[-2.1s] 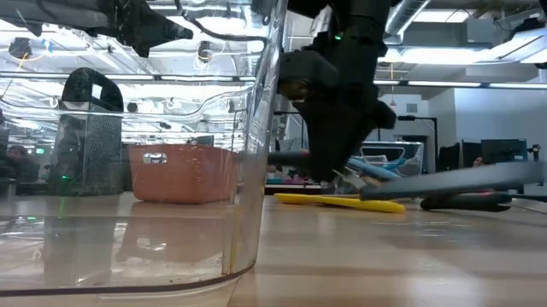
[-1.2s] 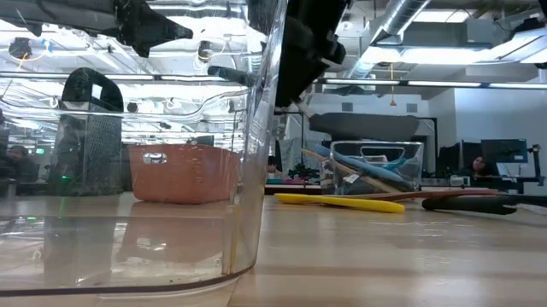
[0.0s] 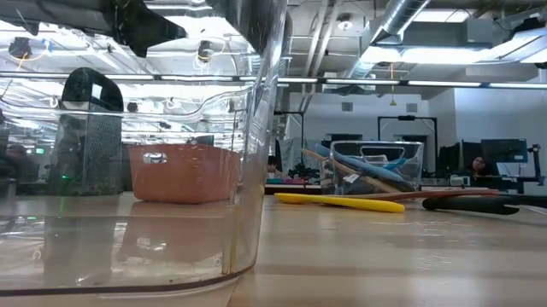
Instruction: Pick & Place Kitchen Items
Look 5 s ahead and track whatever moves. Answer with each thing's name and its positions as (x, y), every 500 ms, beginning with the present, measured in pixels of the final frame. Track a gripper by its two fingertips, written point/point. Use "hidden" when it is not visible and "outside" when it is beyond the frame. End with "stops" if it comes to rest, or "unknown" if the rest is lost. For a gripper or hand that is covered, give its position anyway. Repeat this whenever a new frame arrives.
black spatula with metal neck: (252, 14) (239, 36) (258, 47) (292, 12) (288, 12) (286, 12) (286, 12) (286, 11) (286, 12) (286, 15) (283, 24)
robot's left gripper: (188, 29)/(188, 29) (188, 29)/(188, 28) (185, 21)/(185, 20) outside outside outside outside outside outside outside outside

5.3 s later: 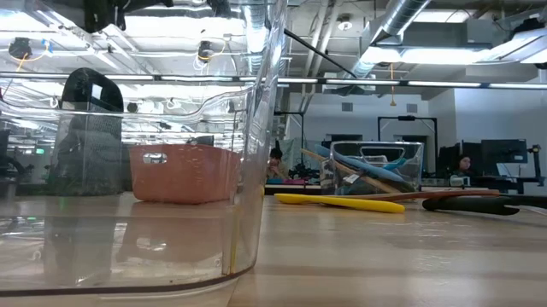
black spatula with metal neck: (282, 30) (306, 15) hidden hidden hidden (120, 58) (73, 26) (90, 43) (103, 67) (116, 91) (124, 106)
robot's left gripper: outside outside outside outside outside (239, 8)/outside (207, 6)/outside (193, 35)/(193, 18) (166, 62)/(166, 42) (181, 81)/(185, 39) (209, 22)/outside
robot's right gripper: outside outside (426, 11)/(425, 11) (428, 16)/(428, 16) (422, 23)/(422, 23) (421, 26)/(421, 26) (421, 26)/(421, 26) (421, 26)/(421, 26) (421, 29)/(421, 29) stops

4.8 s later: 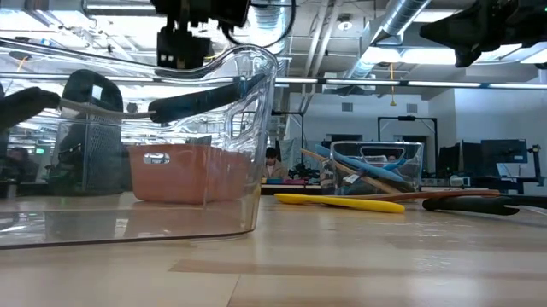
black spatula with metal neck: (124, 106) (124, 106) (124, 106) (123, 106) (114, 98) (88, 69) (81, 58) stops
clear plastic bin: (129, 149) (129, 149) (129, 149) (129, 149) (121, 145) (98, 140) (92, 141) stops
robot's left gripper: (197, 53)/(204, 5) outside (234, 50)/(234, 50) (218, 108)/(218, 108) (207, 129)/(207, 129) (177, 101)/(177, 101) (236, 76)/(236, 76) (236, 1)/(236, 1) (211, 28)/(211, 28) stops
robot's right gripper: (421, 31)/(421, 31) (421, 31)/(421, 31) (421, 31)/(421, 31) (421, 31)/(421, 31) (421, 31)/(421, 31) (421, 31)/(421, 31) (421, 31)/(421, 32) (421, 26)/(421, 26) (421, 24)/(421, 24) (401, 15)/(401, 15) (366, 82)/(366, 82)

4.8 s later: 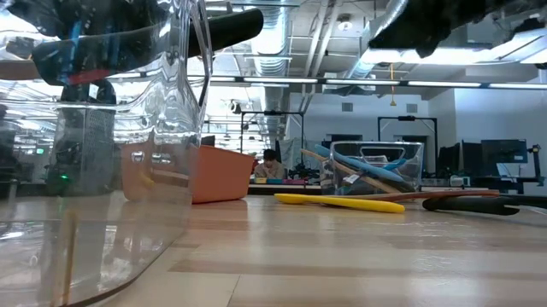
robot's right gripper: (369, 44)/(369, 44) (360, 91)/(360, 91) (363, 104)/(363, 104) (362, 102)/(362, 102) (364, 92)/(364, 92) (372, 84)/(372, 84) (361, 72)/(361, 72) (323, 54)/(323, 54) (339, 62)/(339, 62) (373, 104)/(373, 104) (377, 162)/(377, 162)

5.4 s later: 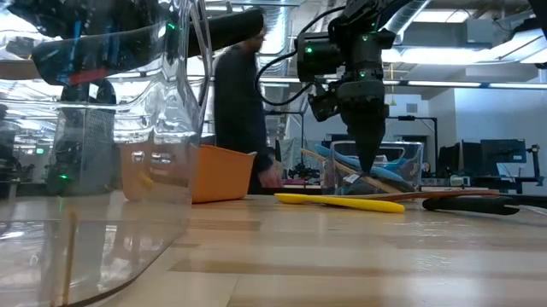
yellow spoon: (340, 202) (340, 202) (340, 202) (340, 202) (340, 202) (340, 202) (338, 202) (335, 202) (341, 181) (350, 112) (357, 67)
robot's right gripper: (363, 168)/(364, 171) (350, 171)/(354, 175) (353, 173)/(360, 174) (384, 184)/(386, 184) (349, 181)/(358, 184) (330, 178)/(344, 181) (345, 217)/(359, 214) (350, 216)/(354, 215) (359, 191)/(361, 191) (349, 111)/(351, 112) (365, 68)/(368, 68)

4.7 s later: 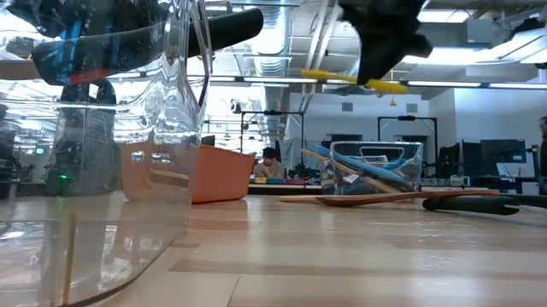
yellow spoon: (354, 80) (359, 59) (362, 94) (366, 121) (371, 143) (374, 151) (377, 159) (379, 169) stops
robot's right gripper: (361, 87)/(364, 89) (365, 69)/(369, 69) (368, 102)/(371, 102) (368, 131)/(371, 131) (376, 150)/(379, 150) (378, 157)/(381, 157) (377, 157)/(381, 158) (369, 153)/(385, 156) (367, 123)/(375, 127) (399, 100)/(401, 102) (400, 77)/(400, 79)

